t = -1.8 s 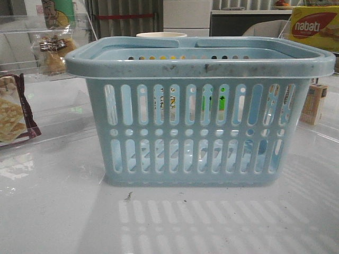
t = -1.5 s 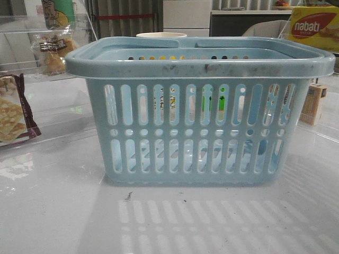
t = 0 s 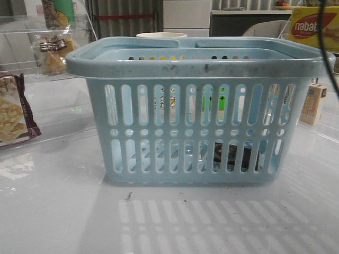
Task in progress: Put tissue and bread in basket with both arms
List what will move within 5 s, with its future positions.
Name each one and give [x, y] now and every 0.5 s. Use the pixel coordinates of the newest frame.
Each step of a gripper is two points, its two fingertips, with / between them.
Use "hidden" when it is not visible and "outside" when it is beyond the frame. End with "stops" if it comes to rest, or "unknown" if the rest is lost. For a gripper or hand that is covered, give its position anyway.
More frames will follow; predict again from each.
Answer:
bread in clear wrapper: [55, 52] [55, 52] [55, 52] [55, 52] [55, 52] [55, 52] [54, 48] [53, 8] [115, 72] [163, 121] [161, 125]
left gripper: outside outside outside outside outside [17, 33]/[58, 37] [42, 50]/[58, 53] outside outside [139, 32]/[166, 36] outside

